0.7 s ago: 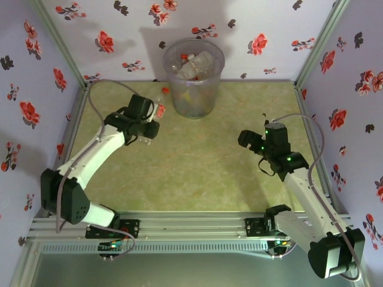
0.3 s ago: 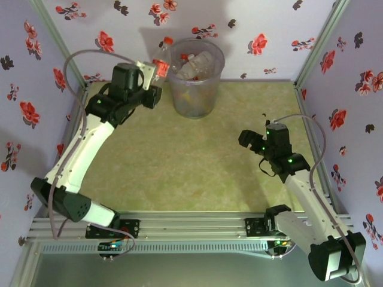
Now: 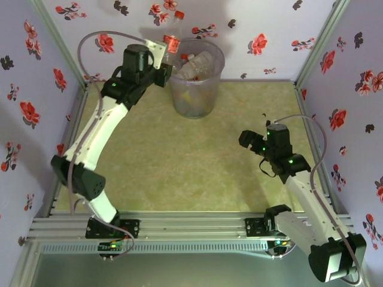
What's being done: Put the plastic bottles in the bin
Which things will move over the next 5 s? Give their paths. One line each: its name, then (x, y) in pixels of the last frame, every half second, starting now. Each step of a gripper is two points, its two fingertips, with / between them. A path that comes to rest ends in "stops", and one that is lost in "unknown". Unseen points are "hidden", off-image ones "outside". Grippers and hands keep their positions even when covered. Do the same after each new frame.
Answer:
clear bottle with red label: (171, 45) (185, 32) (191, 48) (194, 58) stops
robot's left gripper: (160, 63)/(168, 66) (176, 49)/(183, 51) (174, 54)/(190, 62) (177, 53)/(192, 60) (181, 55)/(194, 58) (173, 51)/(194, 58) (124, 80)/(148, 84) (98, 139)/(122, 137) (97, 145)/(119, 141) (97, 141)/(117, 135) (100, 135)/(121, 131)
robot's right gripper: (245, 135)/(262, 143) (247, 138)/(266, 145) (248, 138)/(266, 145) (248, 138)/(267, 145) (248, 138)/(267, 145) (248, 138)/(266, 146) (251, 135)/(271, 142) (263, 138)/(285, 145) (265, 143)/(287, 149) (263, 139)/(285, 143) (263, 135)/(283, 140)

